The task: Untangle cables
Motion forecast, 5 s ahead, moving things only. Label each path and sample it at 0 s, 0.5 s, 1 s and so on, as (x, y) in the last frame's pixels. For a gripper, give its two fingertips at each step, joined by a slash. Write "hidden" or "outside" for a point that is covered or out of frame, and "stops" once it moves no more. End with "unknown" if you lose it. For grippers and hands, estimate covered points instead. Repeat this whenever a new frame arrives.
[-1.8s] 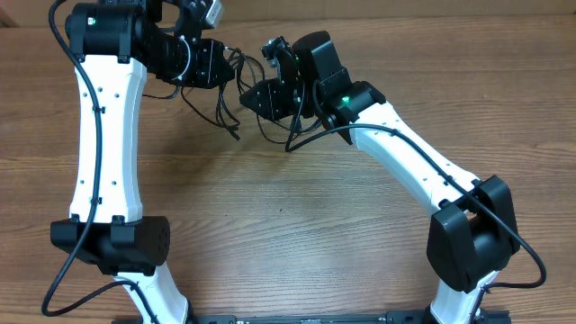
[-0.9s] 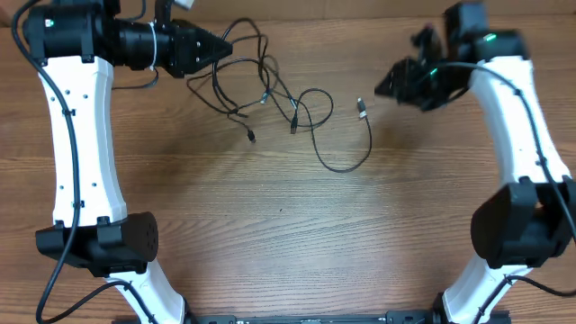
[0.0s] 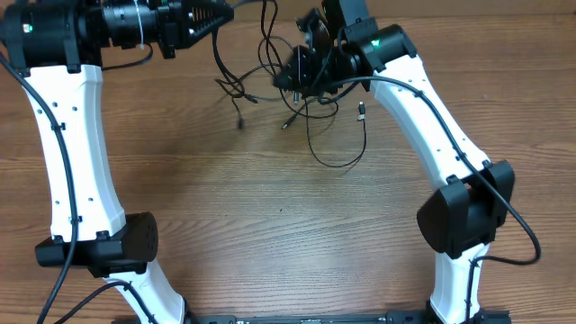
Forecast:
thin black cable with white tag: (321, 119) (336, 126) (373, 114) (407, 85) (418, 82) (416, 78) (392, 72) (369, 66) (366, 63) (367, 66) (371, 63)
long black cable with silver plugs: (249, 56) (198, 52) (187, 86) (199, 106) (241, 123) (268, 137) (274, 148) (280, 159) stops
short black USB cable: (256, 67) (229, 88) (209, 99) (214, 106) (252, 121) (275, 133) (275, 138) (275, 144) stops
robot's left gripper: (229, 12)/(229, 12) outside (59, 0)/(59, 0) (223, 25)/(224, 25) (314, 86)/(319, 87) (286, 43)/(320, 51) (299, 7)/(316, 23) (334, 11)/(326, 47) (337, 11)/(336, 47) (371, 27)/(366, 61) (366, 26)/(355, 62)
robot's right gripper: (278, 84)/(283, 85) (397, 94)/(397, 94) (462, 93)/(462, 93) (459, 7)/(459, 7) (446, 25)/(446, 25) (397, 19)/(397, 19) (407, 23)/(407, 23) outside outside outside outside

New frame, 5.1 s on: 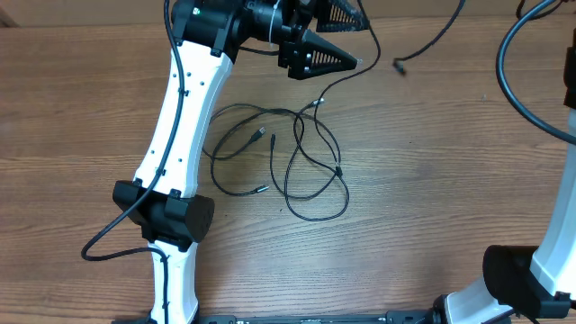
thin black cable with white tag: (372, 62) (372, 61) (368, 63) (292, 57) (154, 81) (84, 117) (88, 129) stops
long black cable with silver plugs: (281, 161) (281, 161) (281, 161) (281, 161) (281, 161) (281, 161) (281, 161) (281, 161) (281, 161) (282, 160) (286, 147)
robot's left gripper: (366, 26)/(354, 61) (394, 41)/(386, 68) (381, 27)/(381, 27) outside outside outside outside/(18, 88) (76, 86)/(113, 57) (255, 103)/(294, 106) (282, 144)/(308, 142) (300, 135)/(300, 135)
robot's right gripper: outside outside outside outside outside/(437, 8) (409, 2)/(439, 24) (407, 10)/(439, 29) (410, 16)/(444, 34) (412, 18)/(448, 36) stops

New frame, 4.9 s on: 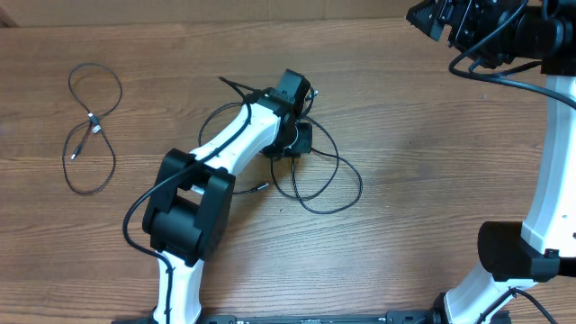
long black cable with silver plugs: (286, 157) (284, 106) (235, 69) (204, 53) (198, 50) (185, 47) (151, 79) (102, 135) (64, 176) (65, 158) (56, 162)
short black USB cable: (275, 145) (273, 131) (247, 115) (236, 110) (238, 109) (247, 109) (262, 110) (277, 111) (288, 112) stops
robot's left gripper: (297, 149)/(298, 149) (295, 30)/(295, 30) outside outside outside outside outside outside outside (6, 113)/(36, 65) (203, 34)/(247, 31)
robot's right gripper: (412, 21)/(448, 40) (413, 14)/(449, 32) (404, 29)/(440, 45) (339, 75)/(364, 79) (250, 87)/(271, 72) (215, 67)/(240, 60) (313, 62)/(339, 69) (334, 75)/(360, 84) (335, 78)/(360, 88) (327, 78)/(354, 86) (372, 32)/(406, 49)

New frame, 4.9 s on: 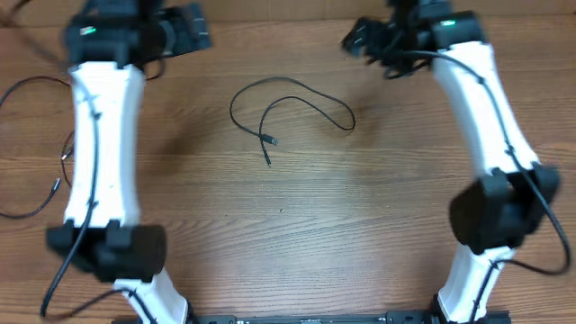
short black USB cable: (288, 112) (288, 112) (288, 112) (292, 113) (254, 91) (125, 93) (81, 108) (66, 121) (63, 121) hidden hidden
robot's left gripper: (162, 44)/(210, 31) (307, 71)/(332, 93) (316, 91)/(328, 123) (317, 105)/(317, 105) (258, 3)/(258, 3) outside outside outside (96, 19)/(159, 6) (159, 39)/(225, 45) (159, 39)/(225, 45)
robot's right gripper: (349, 45)/(383, 58) (393, 42)/(425, 60) (384, 47)/(417, 64) (384, 47)/(417, 64) (384, 46)/(417, 62) (383, 48)/(417, 65) (383, 50)/(417, 66) (383, 50)/(417, 67) (389, 52)/(431, 63) (409, 75)/(456, 87) (409, 75)/(455, 87)

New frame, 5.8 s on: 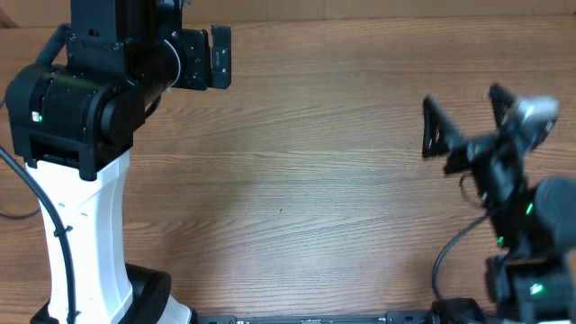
robot's left gripper: (159, 40)/(225, 45) (159, 39)/(225, 45) (159, 39)/(225, 45) (159, 40)/(225, 45) (159, 54)/(224, 60) (160, 52)/(223, 63) (138, 113)/(197, 120) (163, 177)/(213, 185) (165, 186)/(214, 195) stops
robot's right gripper: (429, 104)/(487, 91) (419, 168)/(472, 159) (406, 184)/(452, 177) stops

